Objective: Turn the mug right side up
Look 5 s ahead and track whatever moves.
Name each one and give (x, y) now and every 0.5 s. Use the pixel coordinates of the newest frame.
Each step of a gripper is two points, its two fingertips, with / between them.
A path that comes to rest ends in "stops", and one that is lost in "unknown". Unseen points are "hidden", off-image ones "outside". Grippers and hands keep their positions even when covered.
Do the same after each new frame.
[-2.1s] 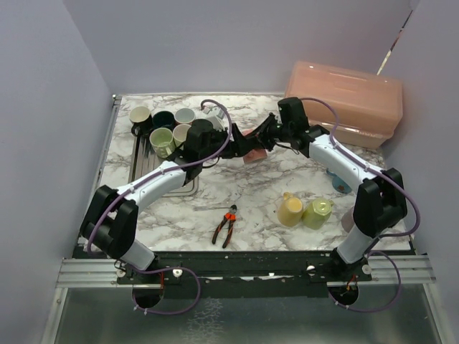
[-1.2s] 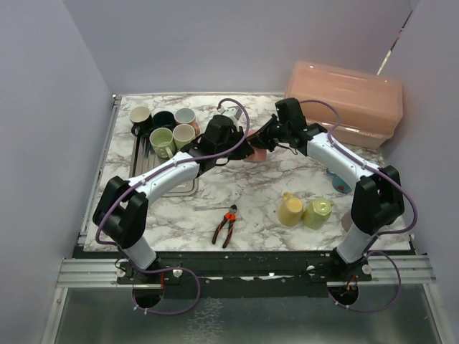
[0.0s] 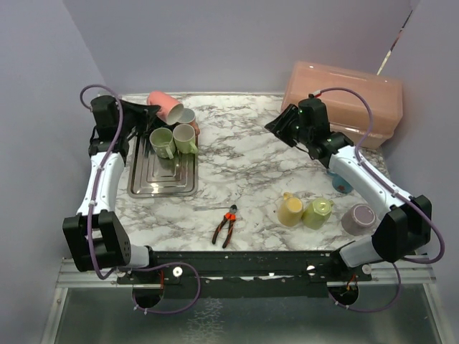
pink mug: (165, 108) (146, 126) (146, 141) (143, 147) (147, 155) (154, 163) (163, 166) (169, 165) (172, 164) (176, 170) (181, 177)
robot's left gripper: (159, 107)/(159, 106) (137, 132)/(136, 131) (135, 144)/(135, 143) (133, 152)/(133, 152) (140, 167)/(139, 167) (143, 168)/(142, 167) (155, 172)/(154, 171) (160, 171)/(159, 170) (161, 170)/(160, 169) (164, 175)/(159, 155) (148, 181)/(161, 163)
robot's right gripper: (267, 126)/(276, 133) (273, 125)/(282, 131) (271, 127)/(280, 133) (269, 127)/(278, 133) (266, 126)/(275, 132) (218, 143)/(229, 142) (179, 165)/(189, 159) (176, 166)/(183, 161) (181, 162)/(181, 162) (187, 167)/(187, 167) (192, 173)/(192, 173)

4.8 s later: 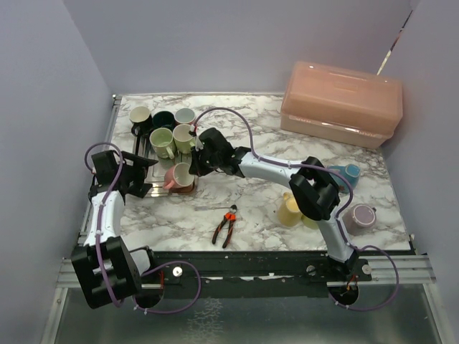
pink mug: (179, 176) (183, 179) (184, 179) (185, 178) (183, 177) (172, 174) (145, 168) (143, 157) (142, 148) (141, 143) (141, 143)
robot's left gripper: (153, 182)/(157, 161) (156, 174)/(174, 162) (168, 177)/(183, 170) (174, 176)/(178, 174) (172, 176)/(172, 176) (163, 168)/(163, 168) (132, 169)/(132, 169) (132, 158)/(132, 158) (129, 146)/(129, 146) (129, 141)/(129, 141) (118, 144)/(133, 135)
robot's right gripper: (190, 172)/(190, 172) (193, 173)/(193, 173) (193, 171)/(193, 171) (191, 168)/(191, 168) (186, 165)/(195, 160) (198, 157)/(208, 154) (223, 150)/(234, 150) (232, 147)/(243, 147) (237, 145)/(248, 145) (238, 146)/(249, 146) (242, 146)/(257, 147)

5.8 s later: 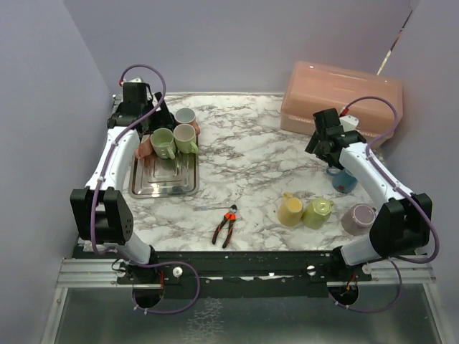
blue flowered mug: (343, 178) (343, 178) (343, 178) (347, 174) (348, 170) (348, 169) (340, 165) (313, 161) (306, 160) stops
robot's left gripper: (144, 128)/(167, 119) (155, 146)/(178, 137) (161, 159)/(184, 153) (168, 160)/(190, 155) (191, 147)/(212, 145) (211, 128)/(231, 130) (219, 131)/(239, 133) (248, 146)/(266, 154) (271, 146)/(287, 158) (293, 156)/(300, 163) (298, 158)/(302, 161)
robot's right gripper: (316, 152)/(337, 163) (340, 154)/(359, 170) (335, 168)/(354, 181) (341, 163)/(361, 174) (337, 167)/(356, 177) (343, 151)/(364, 165) (345, 151)/(358, 159) (313, 149)/(325, 151) (302, 143)/(321, 147) (316, 143)/(331, 152) (319, 148)/(333, 157)

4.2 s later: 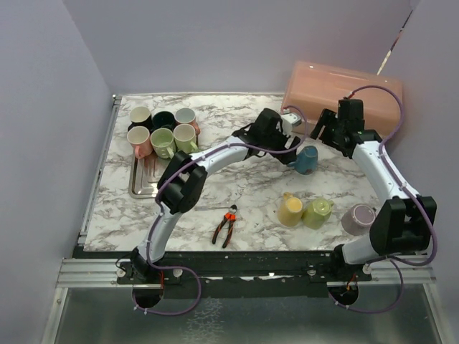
blue flowered mug: (306, 160) (306, 161) (306, 160) (292, 148) (279, 133) (281, 103) (294, 73) (301, 68) stops
robot's left gripper: (282, 148)/(295, 159) (297, 157)/(302, 162) (298, 158)/(301, 161) (299, 158)/(299, 159) (275, 135)/(275, 136) (275, 105)/(276, 105) (284, 79)/(284, 79) (289, 75)/(289, 75) (288, 75)/(288, 75) (285, 75)/(285, 75) (268, 79)/(271, 76)
robot's right gripper: (312, 135)/(329, 142) (317, 148)/(332, 157) (320, 149)/(333, 158) (316, 148)/(330, 158) (293, 138)/(304, 147) (288, 117)/(291, 126) (288, 92)/(287, 99) (284, 87)/(280, 91) (288, 87)/(283, 90) stops

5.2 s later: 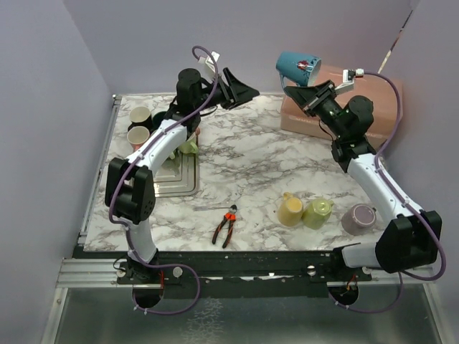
blue flowered mug: (298, 69) (247, 106) (193, 153) (187, 156) stops
robot's left gripper: (252, 96)/(258, 91) (191, 114)/(214, 110) (153, 131)/(177, 125) (137, 139)/(157, 132) (139, 141)/(156, 134) (143, 142)/(159, 135) (144, 141)/(160, 135) (152, 139)/(170, 133) (189, 137)/(210, 136) (195, 140)/(216, 141) (193, 141)/(214, 142)
robot's right gripper: (286, 89)/(287, 89) (244, 134)/(246, 134) (203, 169)/(204, 168) (192, 169)/(194, 168) (195, 172)/(196, 171) (196, 168)/(199, 165) (194, 165)/(198, 161) (204, 161)/(218, 154) (282, 150)/(302, 156) (323, 190)/(340, 203) (322, 202)/(334, 216)

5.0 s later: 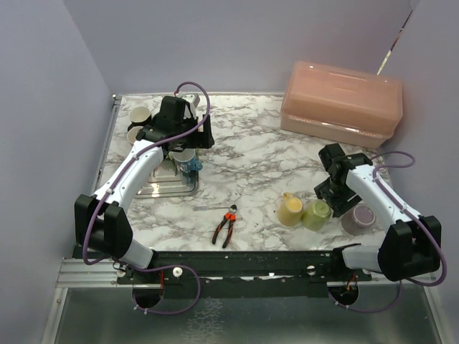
light green mug: (316, 214) (311, 214) (302, 202) (293, 190) (285, 179) (272, 162) (250, 152) (237, 151) hidden hidden (242, 143)
yellow mug: (290, 210) (285, 209) (283, 209) (281, 208) stops
robot's left gripper: (193, 141)/(214, 142) (192, 141)/(213, 142) (191, 142)/(212, 143) (195, 144)/(216, 144) (200, 143)/(220, 142) (207, 138)/(226, 135) (219, 136)/(236, 128) (225, 139)/(240, 131) (227, 143)/(235, 139) (231, 143)/(233, 142) (230, 143)/(232, 142)
robot's right gripper: (322, 201)/(335, 216) (321, 204)/(326, 209) (319, 201)/(321, 203) (303, 176)/(305, 177) (289, 164)/(291, 165) (275, 152)/(278, 152) (249, 144)/(251, 143) (235, 145)/(237, 143) (231, 146)/(233, 144) (229, 148)/(230, 146) (226, 150)/(233, 144)

